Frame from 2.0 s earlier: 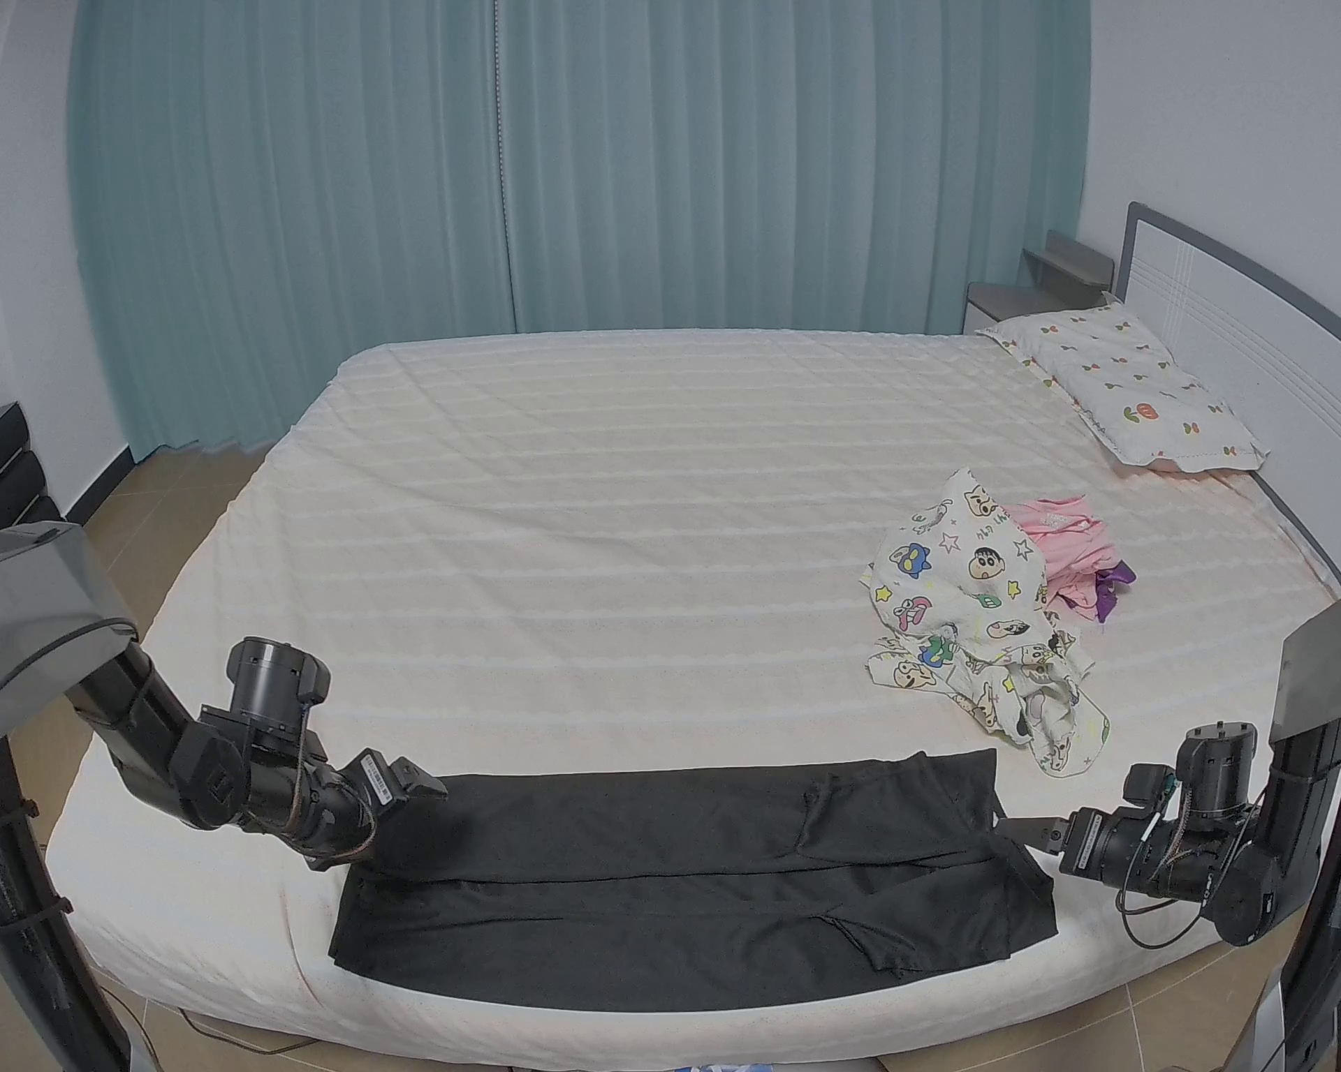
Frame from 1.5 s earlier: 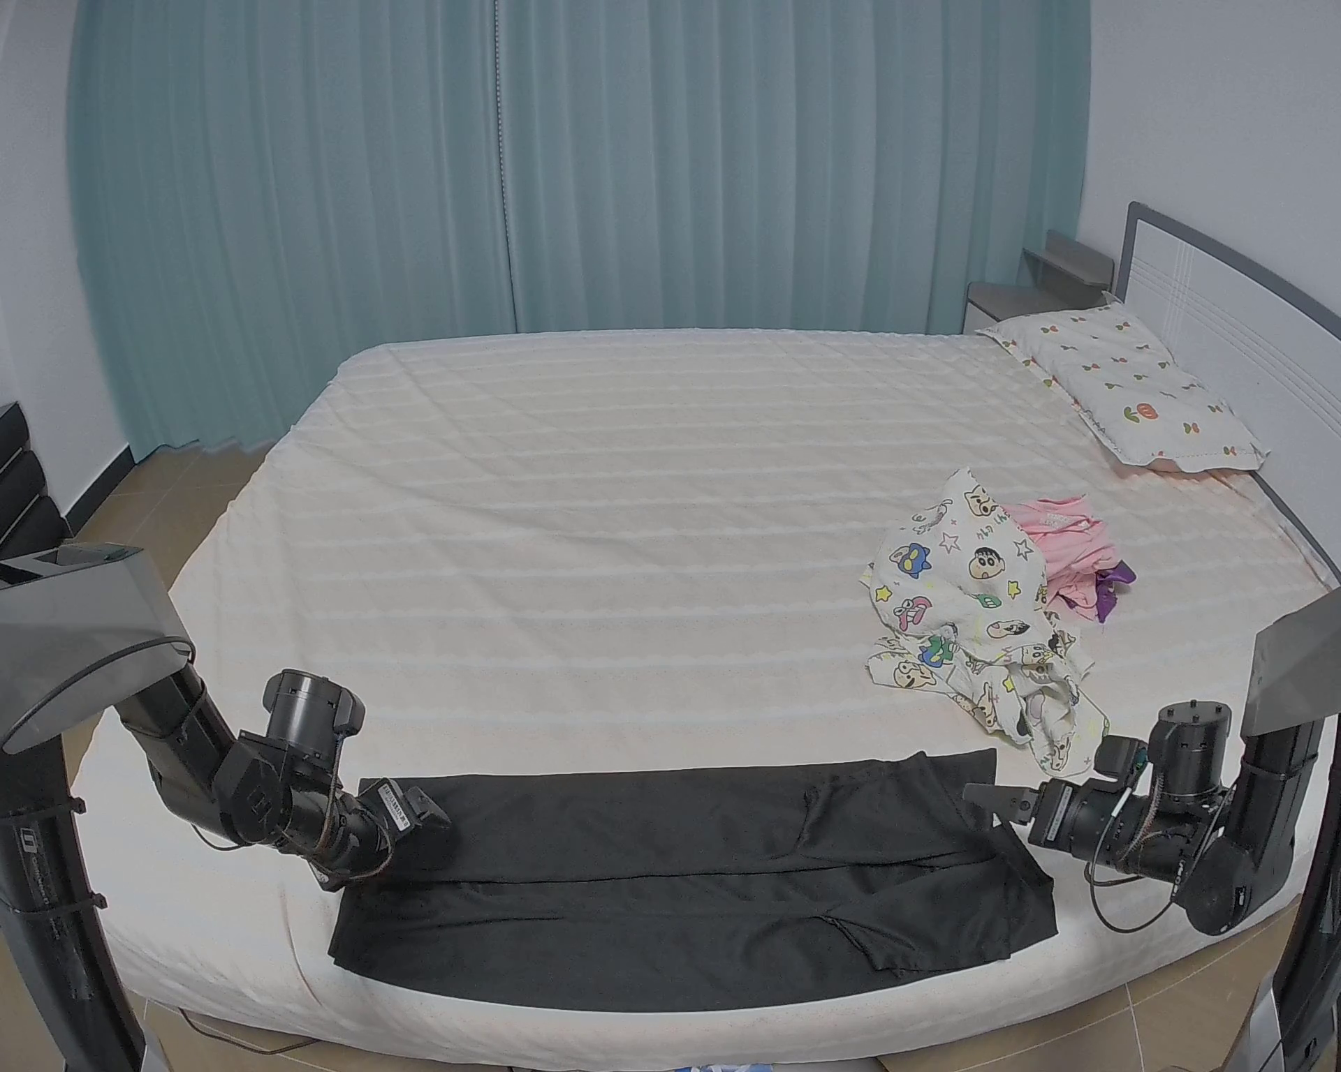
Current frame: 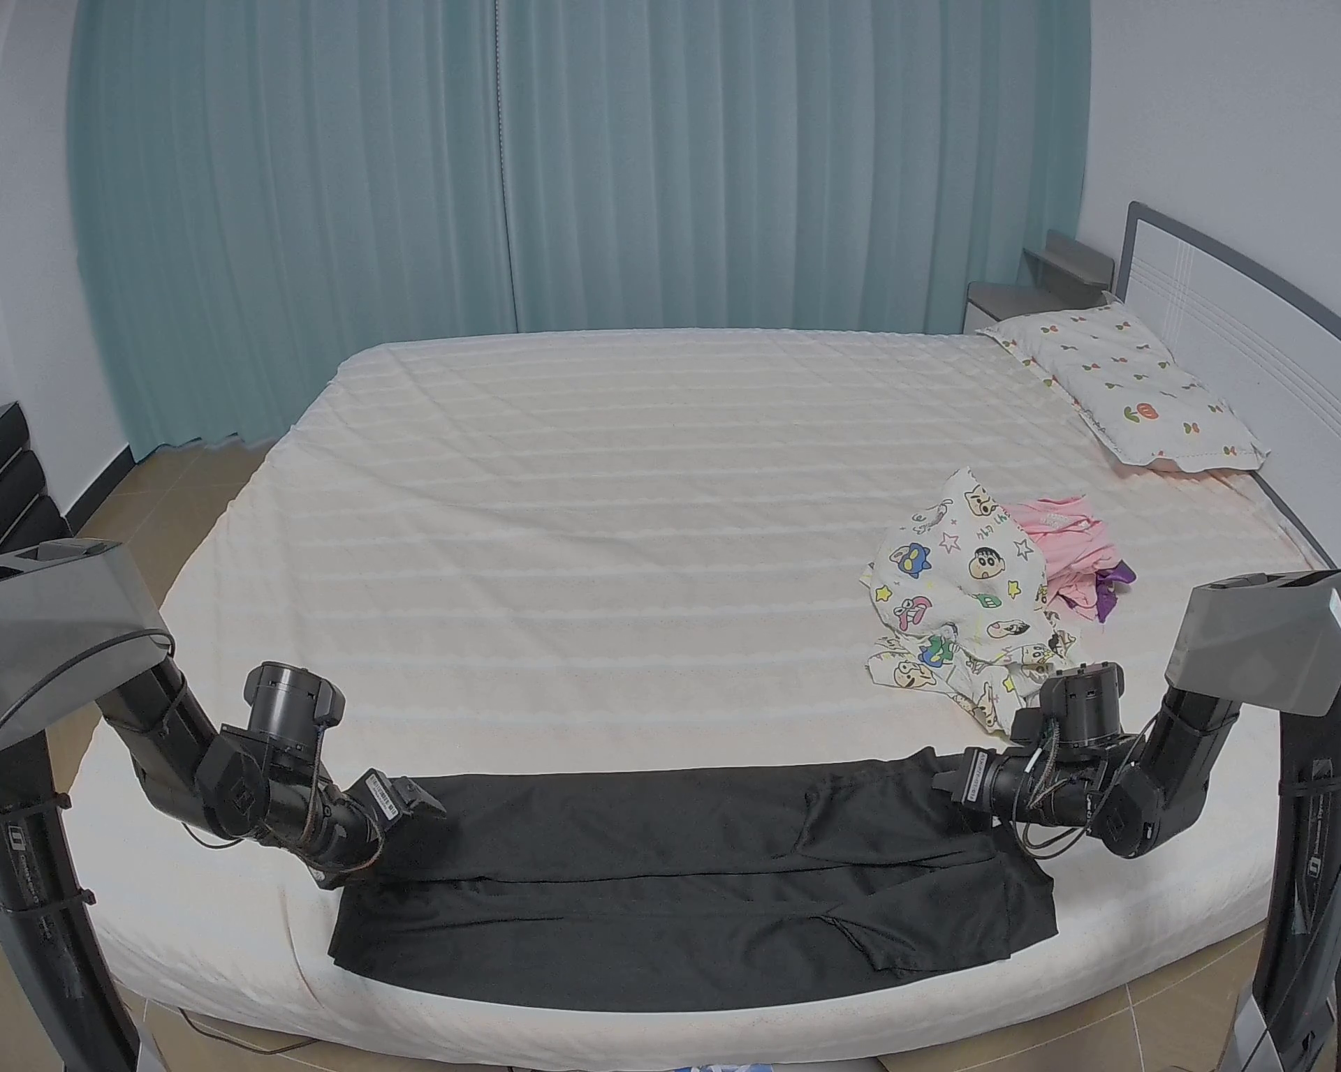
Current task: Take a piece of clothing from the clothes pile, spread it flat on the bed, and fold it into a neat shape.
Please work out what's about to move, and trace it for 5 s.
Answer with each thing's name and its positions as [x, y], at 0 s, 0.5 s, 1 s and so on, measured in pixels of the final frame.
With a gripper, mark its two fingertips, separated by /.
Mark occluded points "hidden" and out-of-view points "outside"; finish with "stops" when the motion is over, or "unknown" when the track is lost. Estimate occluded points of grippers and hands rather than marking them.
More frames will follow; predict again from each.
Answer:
robot's right gripper: [939, 776]/[942, 777] [953, 777]/[956, 778] [928, 764]/[984, 782] [853, 731]/[928, 748] [780, 752]/[859, 773] [755, 732]/[830, 764] [768, 718]/[841, 757] [841, 744]/[917, 765] [889, 747]/[961, 768] [923, 758]/[927, 760] [944, 745]/[948, 747]

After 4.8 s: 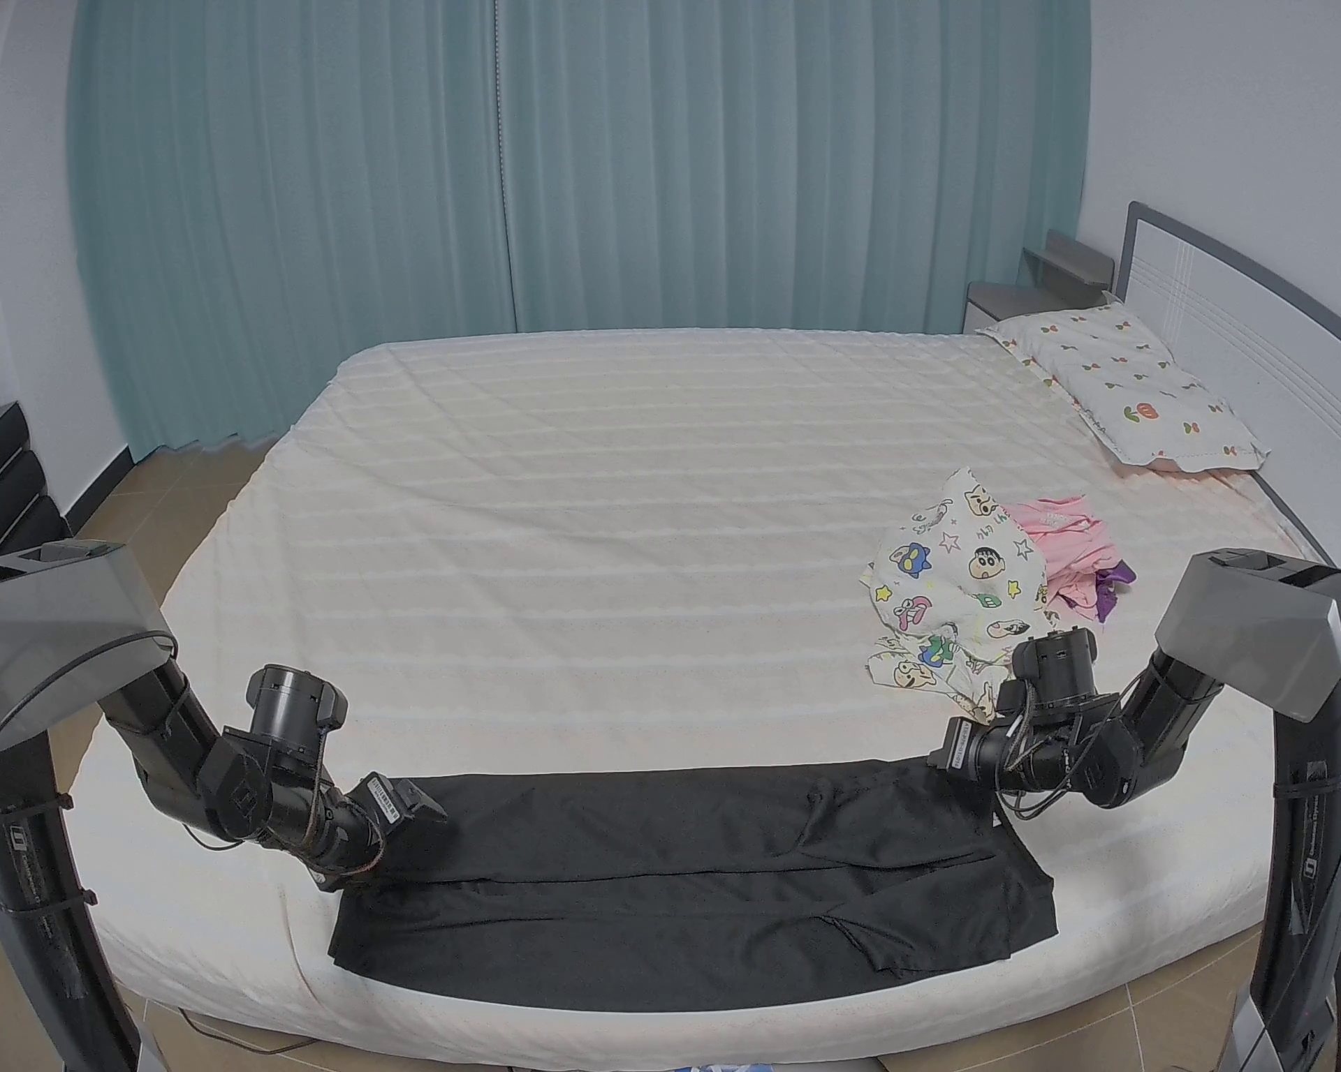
black trousers: [694, 886] [694, 886] [694, 886] [694, 886] [694, 886] [690, 893] [685, 900] [683, 900] [683, 892] [683, 863] [683, 854]
robot's left gripper: [376, 874]/[444, 816] [376, 874]/[444, 816] [375, 871]/[441, 810] [370, 861]/[436, 797] [367, 853]/[432, 789] [357, 844]/[419, 778] [333, 840]/[403, 790] [334, 842]/[402, 792] [339, 836]/[410, 791] [340, 828]/[411, 784] [346, 808]/[423, 787]
robot's right gripper: [937, 750]/[940, 751] [939, 747]/[951, 751] [935, 733]/[1003, 761] [959, 808]/[1029, 840] [1004, 813]/[1068, 857] [1046, 816]/[1098, 869] stops

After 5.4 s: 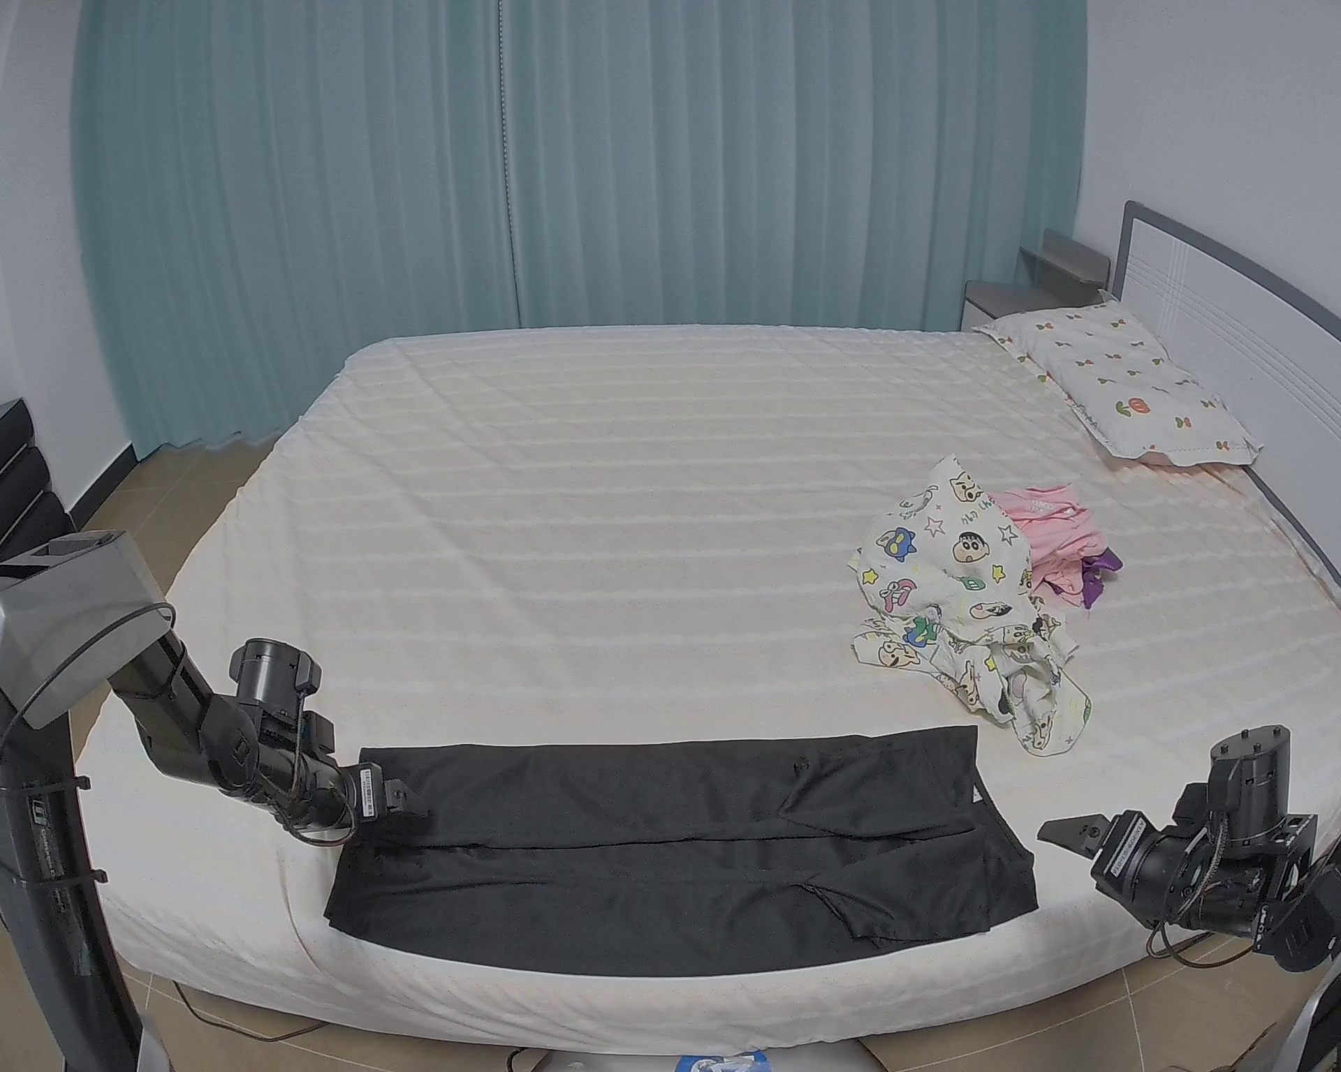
black trousers: [683, 854] [683, 854] [683, 854] [681, 855] [676, 856] [673, 856] [673, 856] [673, 855] [674, 838] [675, 826] [677, 825]
robot's left gripper: [346, 821]/[424, 812] [358, 829]/[434, 821] [392, 829]/[399, 828] [365, 815]/[371, 814] [339, 806]/[345, 804] [345, 806]/[351, 805] [346, 800]/[353, 799] [346, 795]/[353, 794] [346, 791]/[353, 790] [369, 765]/[376, 763] [399, 779]/[406, 776]

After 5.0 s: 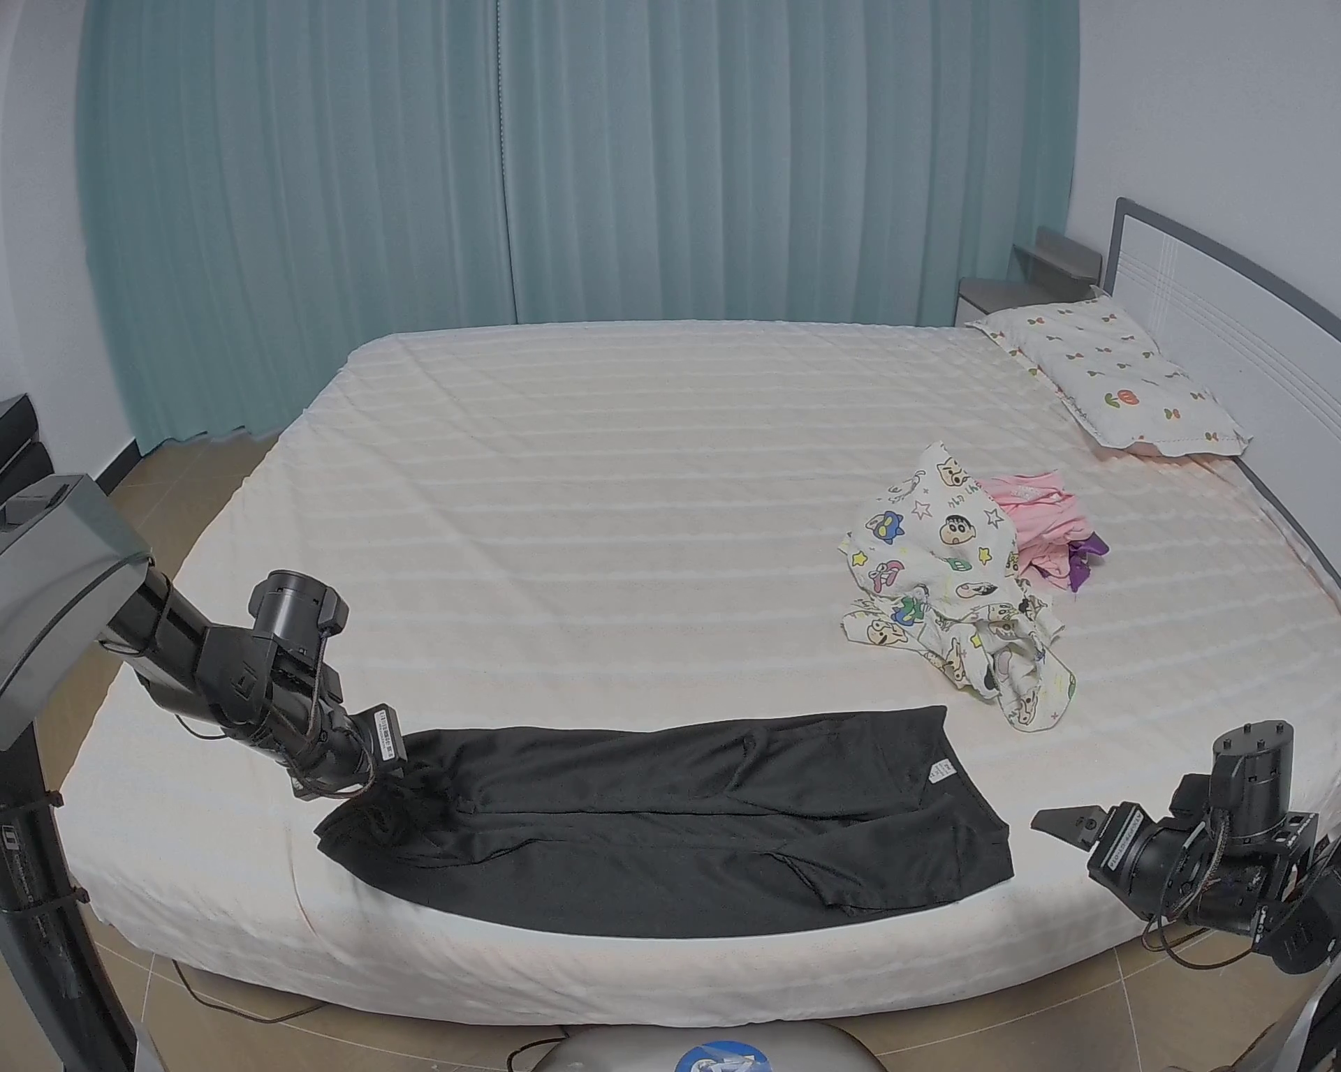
black trousers: [677, 825] [629, 827] [581, 828] [547, 833] [523, 839] [513, 842] [513, 842] [559, 844] [635, 847] [697, 852] [700, 856]
robot's left gripper: [399, 779]/[406, 776] [440, 773]/[447, 769] [522, 750]/[530, 745] [591, 748]/[599, 743] [591, 764]/[658, 715] [564, 734]/[645, 653] [449, 802]/[519, 718] [390, 795]/[440, 702] [370, 789]/[414, 698] [368, 796]/[413, 708] [367, 797]/[413, 709]
robot's right gripper: [1043, 813]/[1097, 865] [1043, 814]/[1096, 865] [1042, 814]/[1096, 865] [1039, 815]/[1094, 866] [1036, 818]/[1091, 869] [988, 834]/[1046, 878] [847, 790]/[917, 831] [725, 782]/[805, 817] [691, 767]/[774, 799] [711, 753]/[794, 786] [740, 762]/[823, 796]

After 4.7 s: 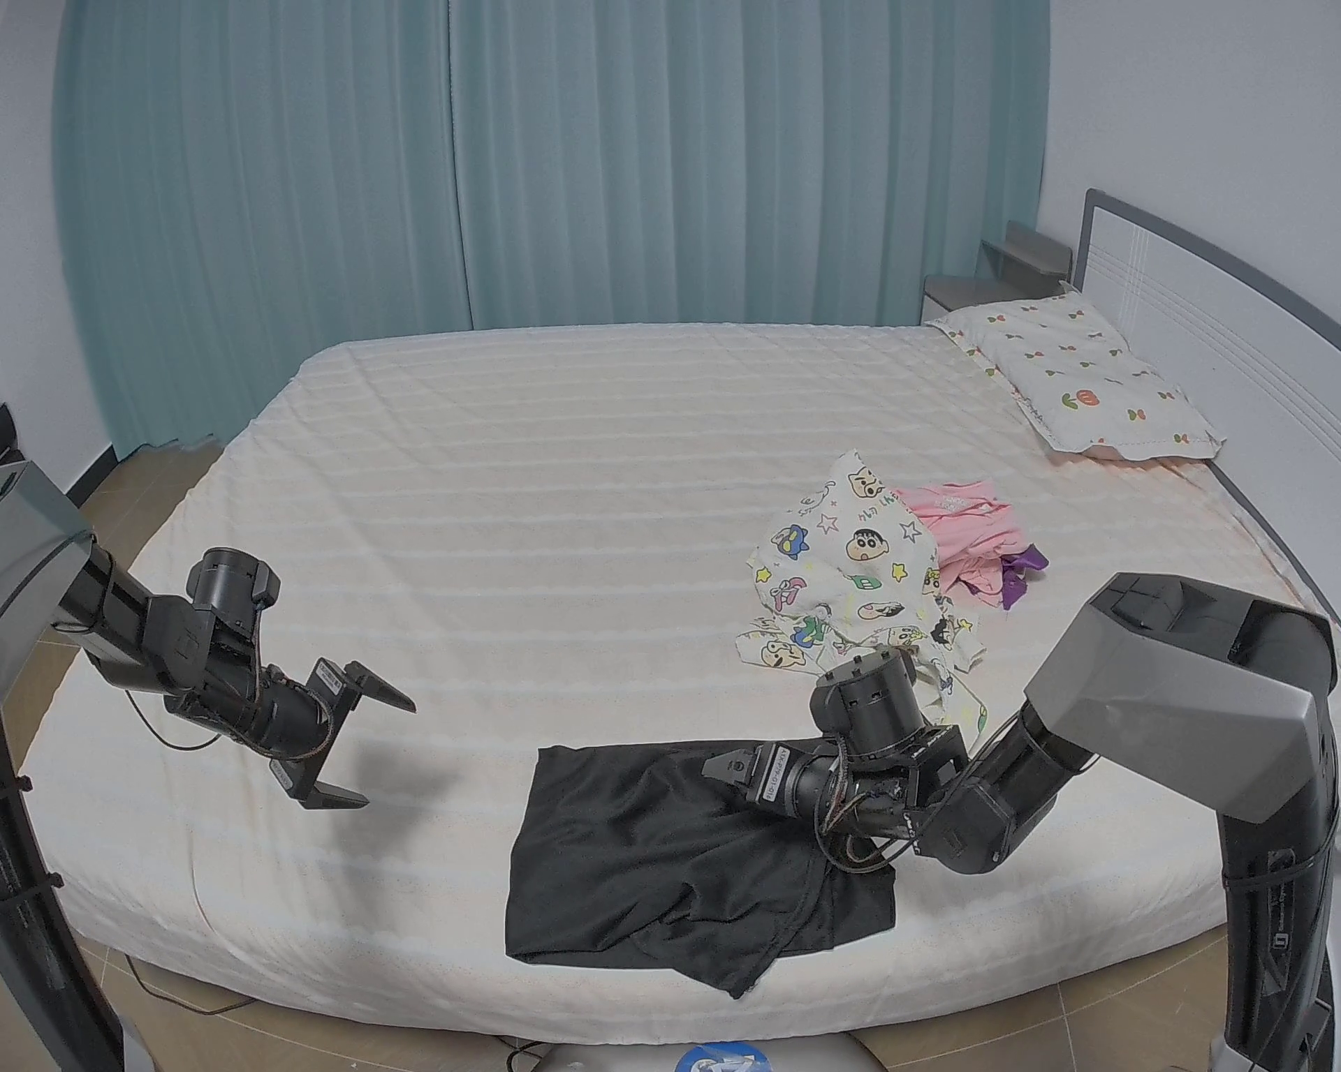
robot's right gripper: [716, 760]/[800, 793] [740, 758]/[821, 796] [785, 758]/[789, 761] [823, 709]/[827, 712] [797, 695]/[864, 743] [760, 833]/[844, 851] [725, 883]/[815, 881] [779, 889]/[784, 889] [828, 884]/[833, 883] [868, 826]/[872, 826] [859, 748]/[863, 746]

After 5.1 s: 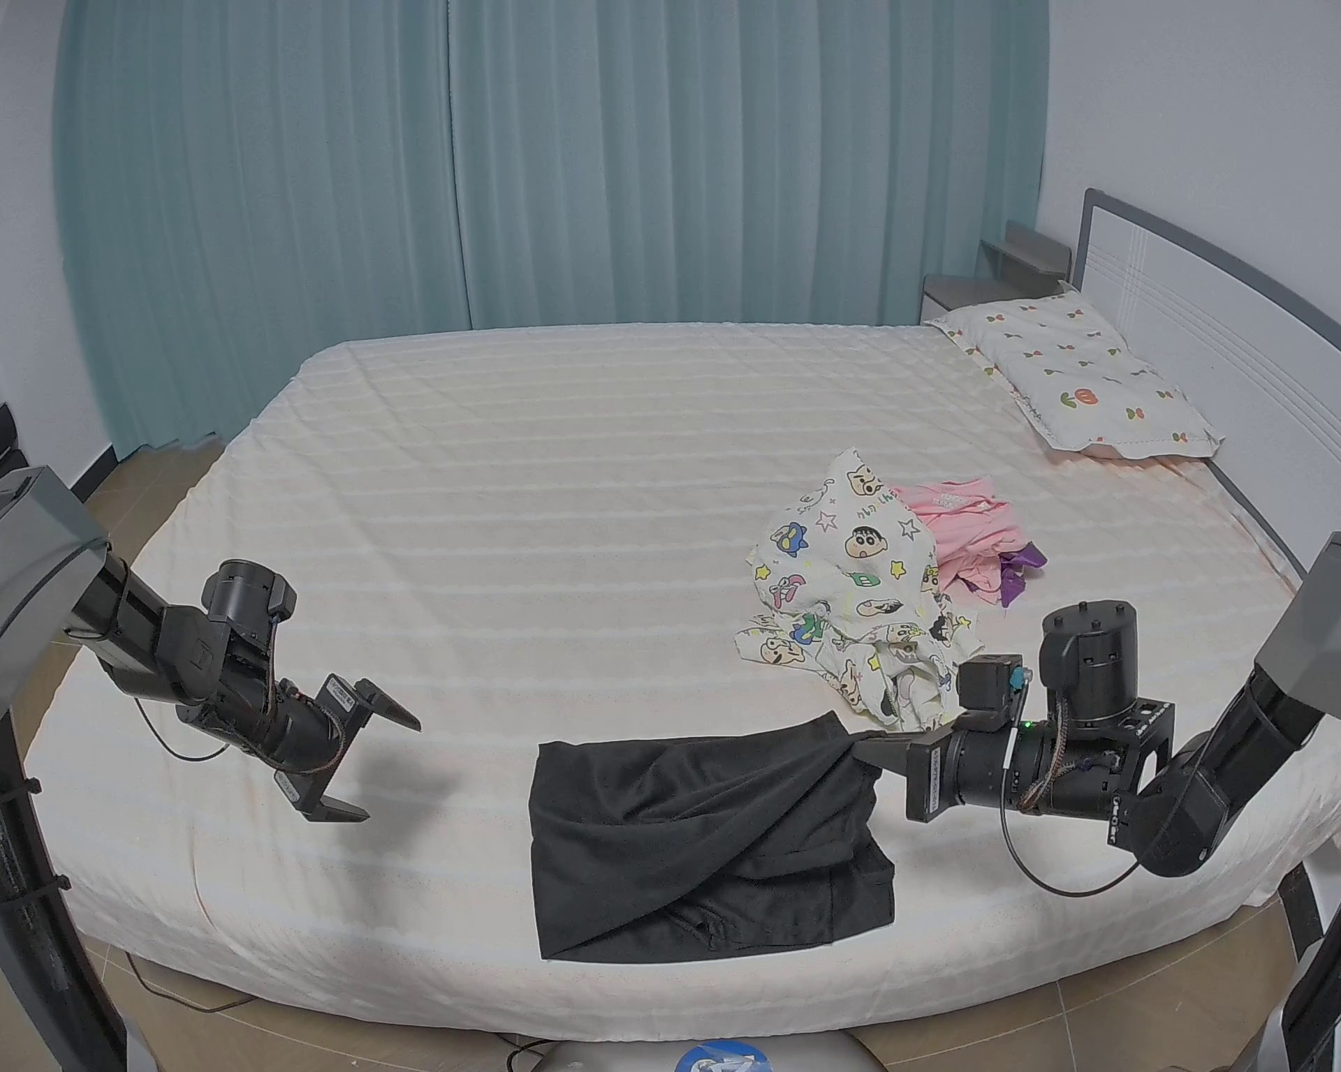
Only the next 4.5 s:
robot's right gripper: [857, 732]/[861, 730] [862, 748]/[866, 745] [893, 877]/[896, 874] [894, 918]/[919, 897] [856, 850]/[917, 827] [796, 746]/[863, 756] [819, 725]/[823, 726] [840, 699]/[843, 700] [820, 687]/[868, 713] [839, 786]/[904, 806]

